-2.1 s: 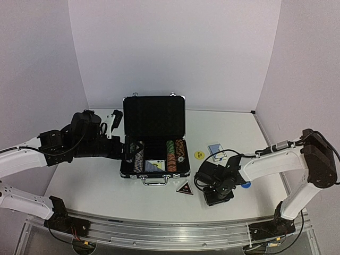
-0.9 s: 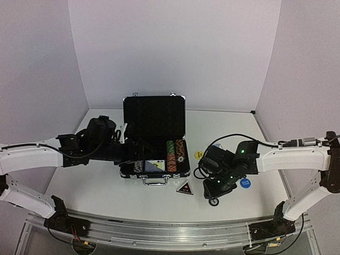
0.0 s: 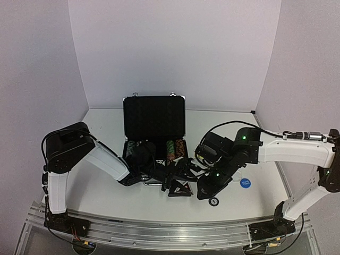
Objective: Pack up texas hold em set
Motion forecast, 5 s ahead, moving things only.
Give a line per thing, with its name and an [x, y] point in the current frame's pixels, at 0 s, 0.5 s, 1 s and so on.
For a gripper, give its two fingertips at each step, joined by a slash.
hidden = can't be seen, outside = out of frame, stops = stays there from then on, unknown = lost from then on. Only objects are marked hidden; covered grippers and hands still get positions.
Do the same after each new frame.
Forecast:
dark purple poker chip: hidden hidden hidden hidden [196, 173] [169, 140] [142, 150] [127, 161] [128, 165] stops
robot's left gripper: [191, 193]/[196, 180] [195, 200]/[200, 186] [200, 197]/[202, 191] [202, 196]/[203, 194] [199, 177]/[201, 179] [170, 135]/[171, 139] [128, 148]/[128, 151] [128, 159]/[128, 162] [128, 164]/[127, 167] stops
robot's right gripper: [199, 197]/[205, 193] [197, 197]/[203, 192] [196, 200]/[202, 194] [196, 199]/[203, 192] [203, 187]/[217, 173] [211, 157]/[235, 152] [214, 153]/[237, 155] [210, 151]/[233, 153] [212, 151]/[235, 152] [211, 152]/[233, 153] [209, 153]/[232, 152]

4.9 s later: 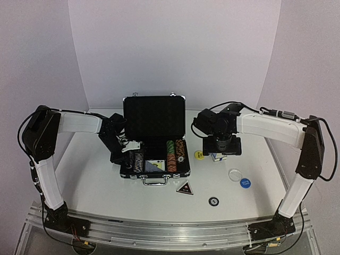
dark purple poker chip: [214, 201] [214, 201] [214, 201] [214, 201] [214, 201] [214, 201] [214, 201] hidden hidden [202, 196] [199, 194]
robot's left gripper: [129, 162]/[129, 166] [129, 160]/[129, 164] [129, 143]/[128, 160] [146, 86]/[158, 95] [134, 144]/[152, 142] [119, 148]/[138, 143] [117, 150]/[136, 145] [115, 148]/[134, 143] [112, 151]/[131, 145] [148, 164]/[161, 153] [180, 191]/[189, 179]
robot's right gripper: [210, 152]/[233, 152] [208, 153]/[230, 152] [207, 155]/[229, 153] [211, 179]/[233, 177] [210, 195]/[228, 193] [207, 204]/[222, 199] [207, 203]/[217, 200] [209, 203]/[216, 201] [208, 203]/[215, 200] [198, 198]/[206, 195] [195, 196]/[201, 192]

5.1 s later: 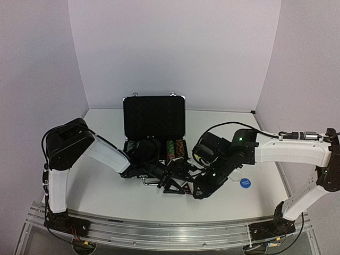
dark purple poker chip: [199, 193] [199, 193] [198, 195] [199, 196] [199, 189] [184, 177] [145, 158] [120, 156] [125, 162] [127, 165] [129, 166]
robot's left gripper: [185, 191]/[192, 180] [191, 195]/[196, 187] [193, 198]/[196, 193] [195, 198]/[196, 197] [197, 198]/[197, 197] [187, 147]/[187, 147] [151, 136]/[151, 137] [118, 155]/[118, 156] [124, 162]/[124, 163] [126, 163]/[125, 164] [127, 165]/[127, 166]
robot's right gripper: [195, 196]/[201, 192] [195, 197]/[200, 192] [194, 198]/[200, 193] [195, 199]/[200, 194] [193, 201]/[203, 190] [206, 173]/[224, 159] [215, 153]/[238, 149] [205, 151]/[228, 149] [206, 155]/[229, 152] [207, 158]/[230, 155] [205, 160]/[227, 156]

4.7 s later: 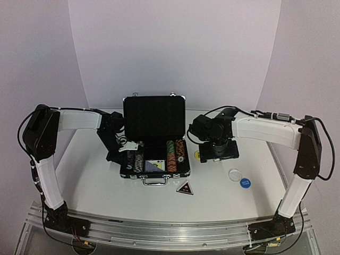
blue playing card box: [217, 152] [217, 152] [217, 152] [217, 152] [217, 152] [217, 152] [217, 153] [218, 154] [201, 156] [186, 160] [182, 164]
robot's left gripper: [127, 165]/[126, 166] [127, 164]/[127, 166] [128, 160]/[128, 162] [130, 136]/[128, 153] [124, 80]/[140, 83] [105, 143]/[120, 134] [98, 149]/[114, 138] [101, 151]/[117, 141] [133, 143]/[144, 131] [167, 162]/[175, 149] [174, 165]/[179, 155]
robot's right gripper: [207, 159]/[229, 156] [204, 159]/[227, 156] [204, 159]/[227, 156] [205, 157]/[227, 154] [218, 154]/[240, 153] [216, 152]/[234, 151] [213, 156]/[226, 154] [215, 159]/[224, 156] [202, 154]/[210, 148] [187, 170]/[193, 161] [185, 171]/[190, 161]

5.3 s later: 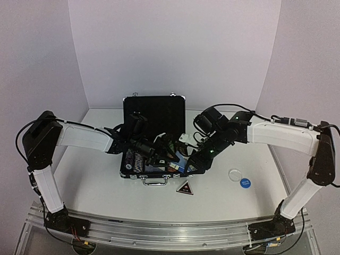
blue playing card box: [181, 164] [162, 150] [150, 144] [149, 144] [151, 145] [154, 146] [155, 146] [155, 147] stops
robot's left gripper: [176, 164]/[178, 161] [170, 162]/[172, 160] [144, 145]/[146, 144] [145, 144]/[148, 142] [147, 147]/[149, 145] [150, 147]/[152, 145] [152, 147]/[154, 145] [148, 150]/[155, 146] [145, 147]/[157, 142] stops
robot's right gripper: [185, 172]/[190, 162] [183, 166]/[194, 150] [198, 146]/[218, 135] [207, 145]/[228, 138] [208, 146]/[228, 139] [209, 146]/[230, 139] stops

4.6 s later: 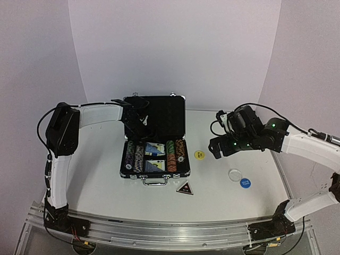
robot's left gripper: [146, 145]/[160, 141] [144, 146]/[157, 142] [146, 149]/[156, 146] [147, 150]/[149, 149] [146, 150]/[149, 150] [155, 139]/[163, 139] [135, 127]/[155, 123] [113, 143]/[133, 137] [109, 144]/[128, 136] [108, 144]/[127, 136] [106, 147]/[125, 139]
robot's right gripper: [210, 148]/[230, 140] [211, 148]/[231, 140] [213, 148]/[233, 140] [215, 149]/[235, 141] [217, 151]/[238, 144] [219, 151]/[239, 144] [211, 154]/[230, 147] [196, 161]/[212, 155] [194, 157]/[206, 153] [195, 156]/[203, 153] [198, 157]/[206, 154]

